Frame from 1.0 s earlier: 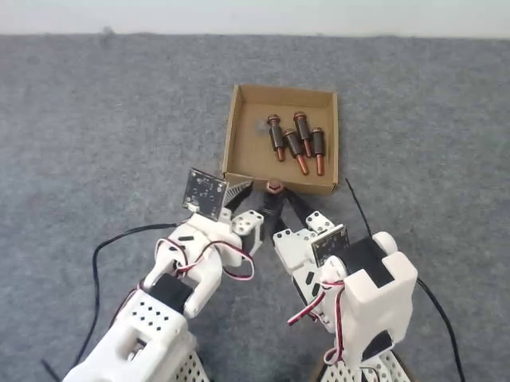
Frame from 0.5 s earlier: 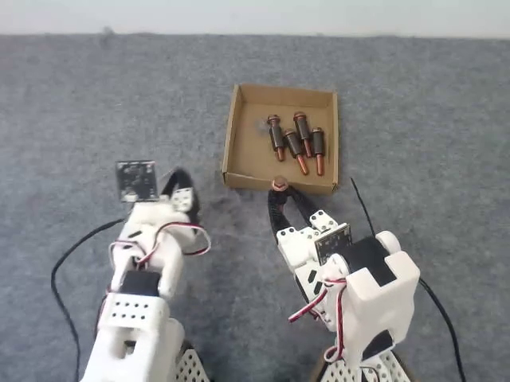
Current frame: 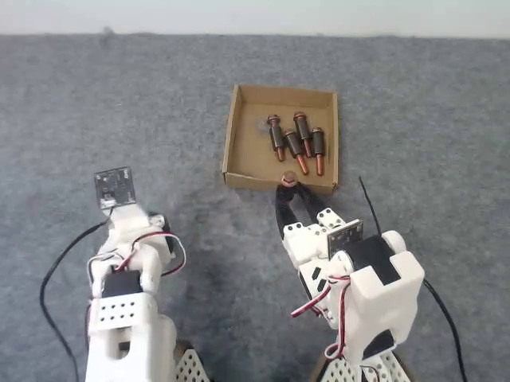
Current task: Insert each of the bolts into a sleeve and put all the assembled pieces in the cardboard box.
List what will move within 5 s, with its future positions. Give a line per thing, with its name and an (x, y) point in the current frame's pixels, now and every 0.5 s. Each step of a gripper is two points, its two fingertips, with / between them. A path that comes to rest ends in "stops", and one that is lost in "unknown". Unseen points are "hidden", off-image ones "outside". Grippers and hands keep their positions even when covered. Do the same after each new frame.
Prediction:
copper bolt in dark sleeve: (288, 186) (289, 182) (296, 165) (306, 149) (314, 141) (317, 130) (313, 135) (309, 141) stops
left gripper: (149, 216)/(155, 216) (156, 233)/(161, 232) (158, 236)/(163, 235) (157, 234)/(163, 233) (152, 227)/(158, 226) (148, 220)/(154, 220) stops
right gripper: (280, 188)/(296, 185) (282, 183)/(298, 180) (288, 167)/(305, 163) (298, 152)/(314, 149) (307, 143)/(322, 140) (310, 132)/(325, 130) (305, 134)/(322, 132) (320, 117)/(338, 115) (353, 111)/(371, 111) (358, 154)/(374, 154) (357, 190)/(371, 190)

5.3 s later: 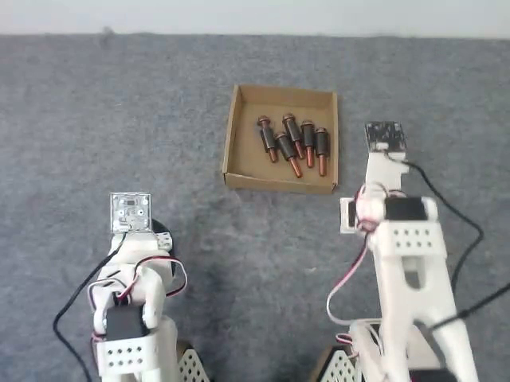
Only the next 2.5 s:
left gripper: (148, 220)/(154, 220) (148, 220)/(154, 220) (148, 220)/(154, 220) (148, 220)/(154, 220) (148, 220)/(154, 220) (153, 234)/(159, 234)
right gripper: (358, 209)/(370, 209) (359, 193)/(370, 193) (360, 203)/(367, 204) (356, 219)/(363, 219) (353, 248)/(361, 248) (352, 259)/(359, 259)

